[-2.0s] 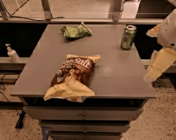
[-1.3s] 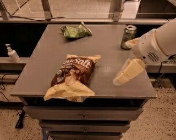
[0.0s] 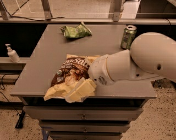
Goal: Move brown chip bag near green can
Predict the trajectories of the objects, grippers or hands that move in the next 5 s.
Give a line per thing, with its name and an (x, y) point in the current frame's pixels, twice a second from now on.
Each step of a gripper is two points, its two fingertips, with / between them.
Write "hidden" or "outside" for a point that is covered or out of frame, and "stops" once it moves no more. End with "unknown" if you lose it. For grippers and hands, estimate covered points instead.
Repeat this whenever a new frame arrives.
brown chip bag: (73, 78) (69, 78) (71, 77) (80, 74) (101, 71) (116, 70) (116, 70) (116, 68) (123, 61) (128, 62) (132, 63)
robot gripper: (85, 59)/(68, 100) (78, 67)/(61, 98) (79, 69)/(66, 91) (88, 66)/(78, 83) (109, 61)/(100, 77) (123, 58)/(116, 73) (122, 57)/(115, 73) (121, 54)/(117, 70) (129, 47)/(125, 63) (134, 47)/(132, 63) (139, 48)/(137, 64)

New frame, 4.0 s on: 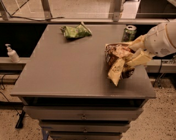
brown chip bag: (123, 61) (128, 62) (132, 63) (133, 62) (132, 59) (131, 57) (131, 55) (130, 53) stops
robot gripper: (129, 47)/(125, 63) (134, 47)/(132, 63) (139, 48)/(137, 64) (141, 48)/(141, 63) (140, 47)/(141, 60) (139, 45)/(141, 58) (138, 45)/(141, 58) (138, 44)/(140, 57) (136, 40)/(144, 63) (138, 35)/(150, 67) (150, 24)/(160, 63)

